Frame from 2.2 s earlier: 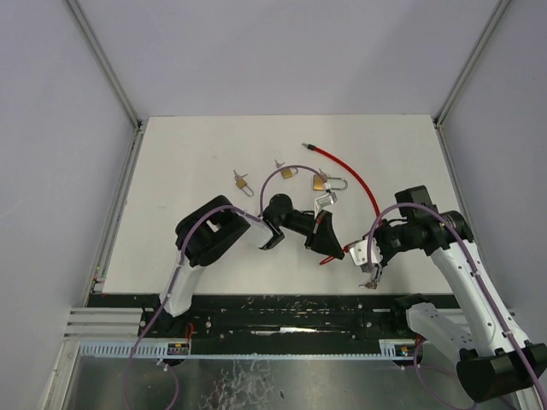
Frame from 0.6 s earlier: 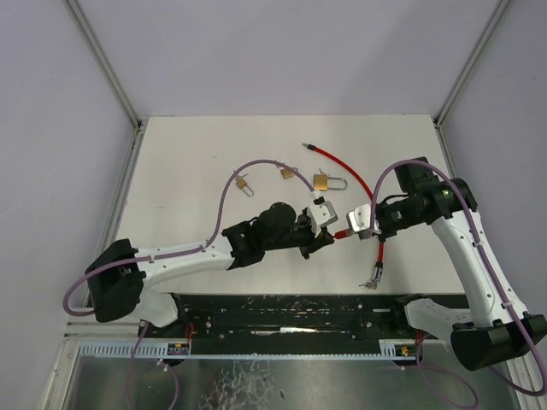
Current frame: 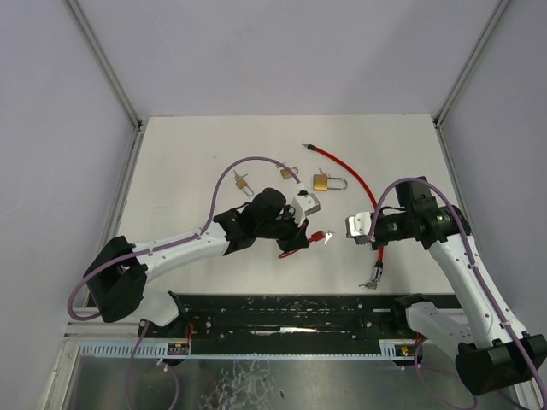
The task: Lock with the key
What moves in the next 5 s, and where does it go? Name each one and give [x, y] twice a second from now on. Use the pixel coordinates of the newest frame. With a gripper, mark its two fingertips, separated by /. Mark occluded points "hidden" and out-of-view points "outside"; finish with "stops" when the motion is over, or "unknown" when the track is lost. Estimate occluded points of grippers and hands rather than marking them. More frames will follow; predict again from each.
red cable padlock: [303, 244] [297, 253] [301, 256] stops
small silver keys on a ring: [328, 236] [322, 244] [329, 248] [330, 252] stops
robot's left gripper: [309, 244]/[310, 245] [303, 254]/[303, 256] [308, 259]/[309, 260] [311, 259]/[311, 260] [310, 260]/[311, 261] [310, 261]/[311, 263] [311, 261]/[312, 262] [311, 262]/[312, 264] [311, 260]/[313, 265] [302, 250]/[307, 263] [311, 260]/[312, 261]
robot's right gripper: [347, 235]/[347, 235] [339, 263]/[337, 245] [333, 260]/[331, 244] [330, 257]/[329, 246] [328, 256]/[327, 251] [328, 256]/[327, 252] [328, 257]/[327, 252] [329, 258]/[328, 252] [328, 256]/[328, 256] [328, 252]/[328, 252] [328, 250]/[328, 250]

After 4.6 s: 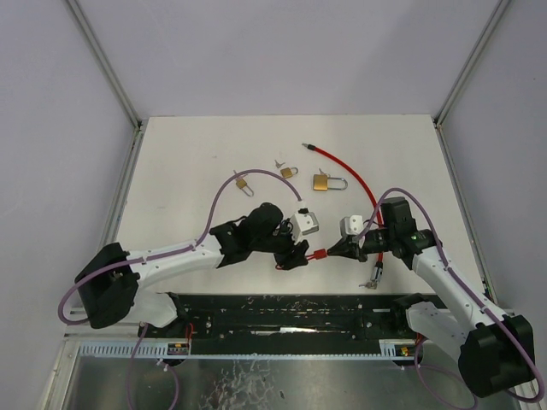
red cable padlock: [303, 259] [304, 259] [305, 255] [305, 255] [301, 253] [301, 252] [303, 252] [299, 253] [292, 260] [292, 266] [297, 264]
small silver keys on a ring: [331, 253] [332, 251] [332, 249] [331, 248] [328, 247] [328, 247] [330, 247] [326, 247] [320, 255] [319, 266] [325, 261]
robot's left gripper: [304, 251]/[309, 263] [312, 259]/[312, 261] [315, 260]/[316, 261] [310, 255]/[311, 257] [307, 255]/[308, 256] [307, 263]/[308, 264] [303, 255]/[303, 257] [305, 252]/[306, 254] [294, 266]/[295, 268] [296, 271]/[296, 272] [302, 268]/[302, 269]
robot's right gripper: [328, 251]/[328, 251] [329, 251]/[329, 251] [333, 250]/[333, 250] [331, 248]/[331, 248] [330, 248]/[330, 248] [329, 249]/[329, 249] [330, 245]/[330, 245] [335, 246]/[335, 246] [335, 248]/[335, 238] [331, 262]/[329, 246] [326, 263]/[324, 253]

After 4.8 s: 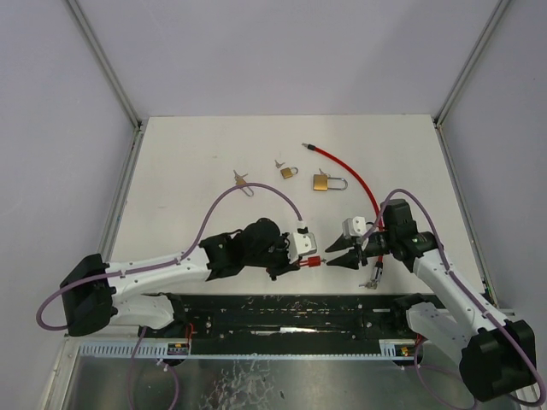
red cable padlock: [297, 264] [299, 264] [301, 262] [303, 260] [305, 258] [299, 253] [298, 250] [301, 248] [309, 247] [300, 245] [296, 248]
small silver keys on a ring: [324, 261] [327, 261] [329, 259] [331, 257] [334, 255] [327, 251] [326, 247] [328, 245] [336, 246] [326, 239] [327, 242]
robot's left gripper: [301, 268]/[301, 270] [302, 268]/[302, 270] [303, 267]/[303, 269] [306, 266]/[307, 267] [309, 262]/[309, 264] [300, 253]/[301, 255] [311, 261]/[311, 262] [301, 248]/[301, 250] [312, 249]/[313, 251] [303, 250]/[303, 252] [295, 250]/[295, 252]
robot's right gripper: [326, 263]/[325, 251] [324, 262]/[323, 256] [324, 262]/[324, 262] [327, 263]/[327, 263] [330, 257]/[330, 257] [323, 247]/[323, 247] [333, 256]/[333, 256] [327, 242]/[327, 242] [340, 243]/[340, 243] [329, 234]/[329, 234] [335, 233]/[335, 233]

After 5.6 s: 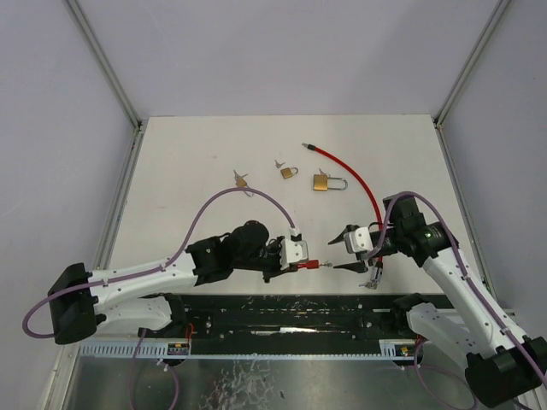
red cable padlock: [295, 266] [297, 263] [297, 263] [301, 263] [301, 263] [301, 262] [301, 260] [302, 255] [301, 252] [303, 250] [306, 246]
small silver keys on a ring: [326, 265] [325, 258] [325, 261] [329, 264] [330, 261] [330, 261] [330, 259] hidden [327, 248] hidden hidden
robot's left gripper: [299, 270]/[299, 271] [300, 267]/[300, 269] [299, 269]/[300, 271] [304, 268]/[305, 269] [305, 265]/[305, 267] [306, 266]/[306, 267] [306, 266]/[306, 267] [311, 260]/[311, 262] [308, 252]/[308, 254] [303, 251]/[303, 252] [300, 253]/[300, 255]
robot's right gripper: [333, 266]/[328, 245] [326, 254]/[325, 249] [327, 268]/[323, 252] [324, 265]/[322, 256] [324, 261]/[324, 261] [325, 262]/[325, 262] [325, 263]/[325, 263] [333, 252]/[333, 252] [328, 245]/[328, 245] [324, 245]/[324, 245] [323, 247]/[323, 247]

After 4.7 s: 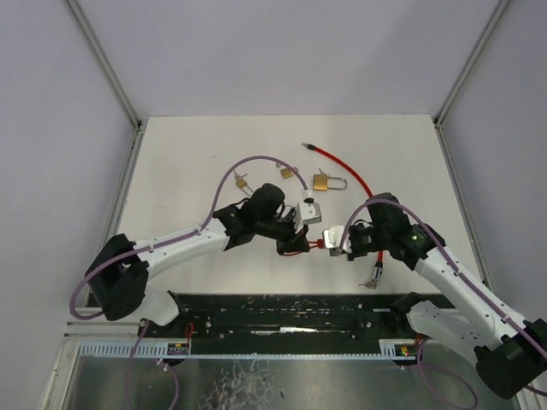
red cable padlock: [305, 247] [307, 245] [306, 245] [299, 251] [301, 246] [305, 253] [300, 248] [294, 254] [274, 236] [257, 218] [235, 216]
small silver keys on a ring: hidden hidden hidden [326, 246] [328, 243] [332, 249] [328, 245] hidden hidden [327, 222] [324, 221]
robot's left gripper: [310, 250]/[310, 251] [300, 252]/[300, 253] [309, 247]/[310, 249] [299, 249]/[300, 250] [300, 249]/[301, 250] [307, 255]/[307, 257] [300, 247]/[300, 249] [298, 257]/[298, 259] [284, 239]/[284, 240] [261, 218]/[263, 218] [237, 208]/[238, 208]
robot's right gripper: [332, 244]/[332, 244] [322, 246]/[322, 246] [333, 241]/[333, 241] [323, 246]/[323, 246] [326, 245]/[326, 245] [333, 248]/[333, 248] [327, 246]/[327, 246] [349, 234]/[349, 234] [332, 227]/[332, 227] [327, 228]/[327, 228] [327, 228]/[327, 228]

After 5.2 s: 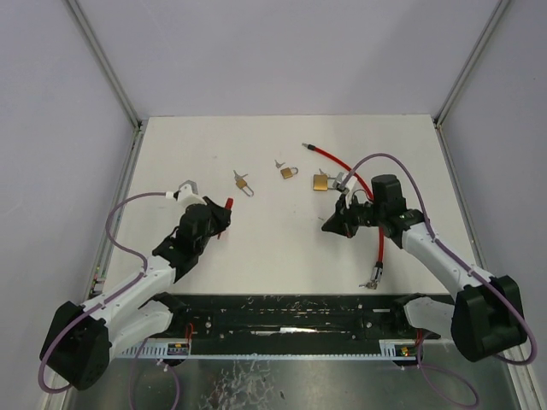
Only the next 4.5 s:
red cable padlock: [225, 216] [218, 232] [219, 233] [219, 233] hidden [219, 233] stops
small silver keys on a ring: [323, 220] [267, 213] [238, 248] [235, 249] hidden [235, 249] stops
robot's left gripper: [227, 211]/[230, 209] [209, 226]/[220, 213] [201, 222]/[220, 208] [253, 204]/[278, 210] [283, 158]/[316, 171] [309, 153]/[337, 173] [307, 167]/[332, 188] stops
robot's right gripper: [323, 226]/[323, 226] [270, 219]/[270, 219] [236, 236]/[240, 224] [303, 200]/[314, 176] [362, 213]/[381, 200] [369, 216]/[389, 207] [369, 214]/[388, 209] [371, 210]/[385, 209] [372, 212]/[382, 211] [371, 210]/[379, 209]

